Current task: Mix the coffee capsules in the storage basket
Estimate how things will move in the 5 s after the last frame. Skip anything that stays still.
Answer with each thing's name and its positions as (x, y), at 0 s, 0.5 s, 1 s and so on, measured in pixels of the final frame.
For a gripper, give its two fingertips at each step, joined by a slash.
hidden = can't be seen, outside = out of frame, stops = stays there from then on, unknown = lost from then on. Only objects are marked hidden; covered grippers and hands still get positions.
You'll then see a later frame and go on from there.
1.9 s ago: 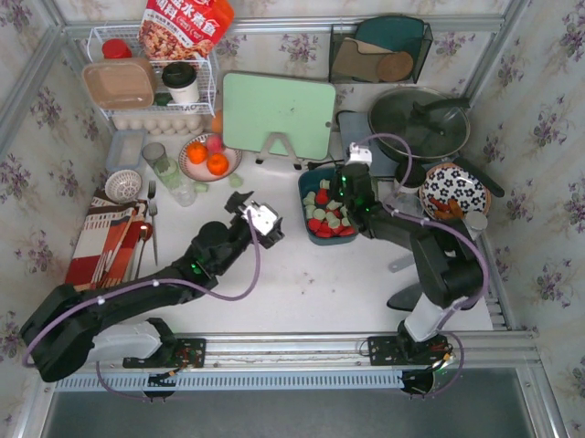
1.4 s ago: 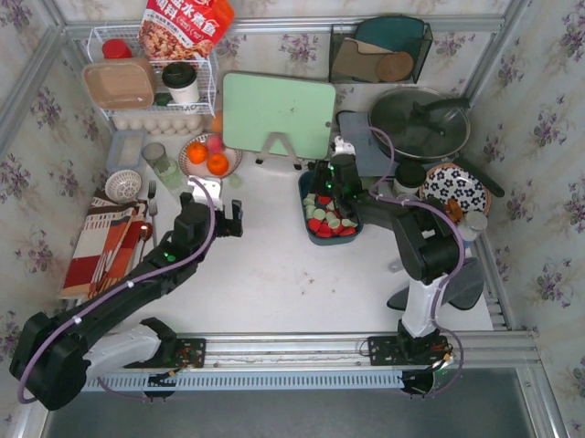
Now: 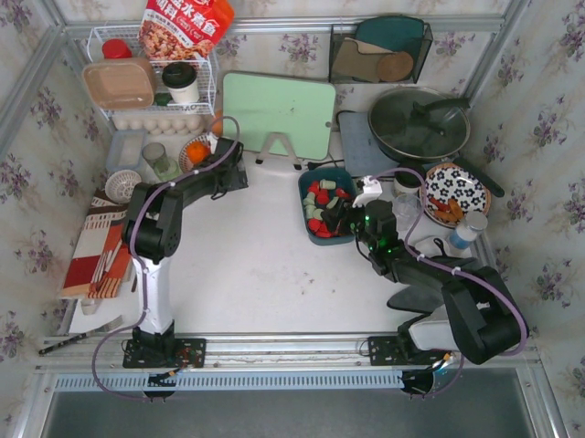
pale green coffee capsule: hidden (235, 181) hidden hidden hidden (282, 219) hidden hidden hidden hidden hidden
robot's left gripper: (221, 188)/(241, 184) (227, 179)/(245, 174) (225, 185)/(234, 182) (232, 192)/(241, 190) (263, 212)/(270, 218) (286, 217)/(291, 227) (291, 218)/(296, 229) (291, 211)/(298, 227) (265, 192)/(289, 218) (221, 210)/(253, 220) (209, 213)/(242, 220)
robot's right gripper: (321, 212)/(336, 211) (319, 213)/(333, 211) (317, 214)/(331, 212) (316, 214)/(330, 212) (306, 214)/(320, 209) (288, 224)/(300, 217) (286, 225)/(297, 218) (288, 221)/(292, 218) (313, 211)/(320, 209) (323, 213)/(330, 212) (324, 210)/(340, 210)

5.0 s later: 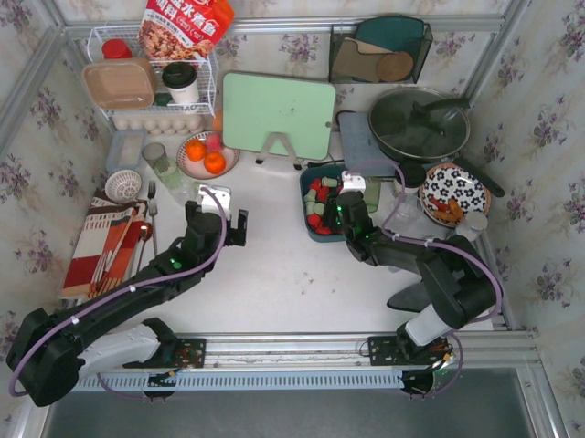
robot's left gripper: (208, 214)/(241, 220) (200, 195)/(232, 194) (204, 186)/(230, 184) (187, 186)/(213, 181) (193, 189)/(215, 184) (201, 195)/(212, 193) (189, 184)/(211, 179) (199, 194)/(211, 191) (200, 201)/(207, 199) (256, 210)/(262, 214) (292, 218)/(296, 226)
robot's right gripper: (324, 211)/(341, 210) (327, 209)/(345, 208) (324, 210)/(342, 209) (320, 212)/(338, 210) (318, 213)/(335, 210) (316, 212)/(333, 210) (316, 212)/(333, 209) (315, 211)/(332, 208) (314, 211)/(330, 208) (312, 211)/(328, 208) (293, 208)/(306, 202)

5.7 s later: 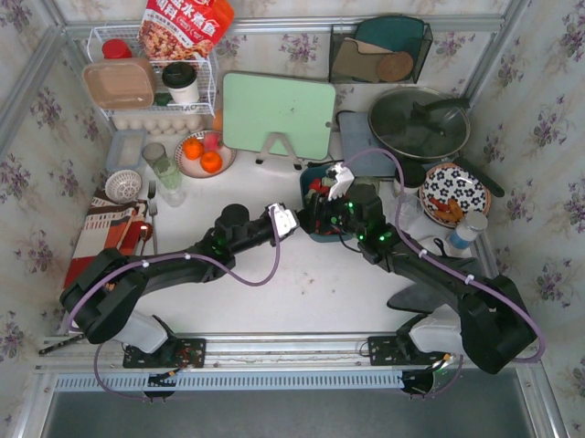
robot's left gripper: (300, 213)/(304, 221) (296, 198)/(311, 229) (260, 194)/(284, 219) (229, 205)/(258, 226) (197, 226)/(229, 240) (188, 235)/(221, 246) (186, 235)/(219, 246) (184, 235)/(218, 245) (186, 237)/(219, 247) (167, 240)/(201, 245) (157, 229)/(188, 232)
robot's right gripper: (293, 216)/(306, 211) (300, 212)/(309, 209) (330, 181)/(341, 181) (324, 180)/(346, 180) (362, 187)/(395, 190) (388, 209)/(420, 215) (390, 202)/(423, 207) (376, 219)/(408, 217) (383, 199)/(414, 201) (382, 202)/(413, 205) (380, 202)/(411, 204)

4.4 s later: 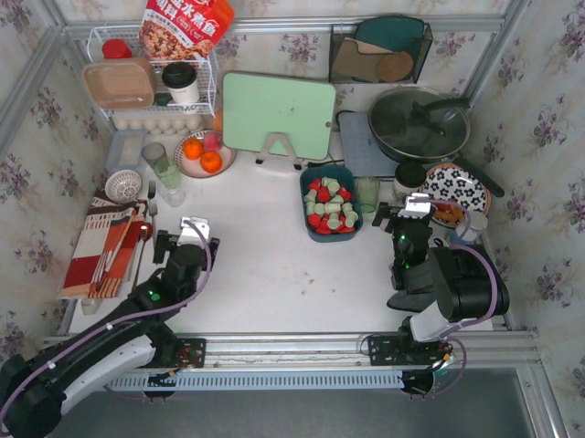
robot's left gripper: (168, 240)/(202, 245) (156, 230)/(187, 233) (151, 227)/(181, 223) (164, 216)/(193, 215) stops

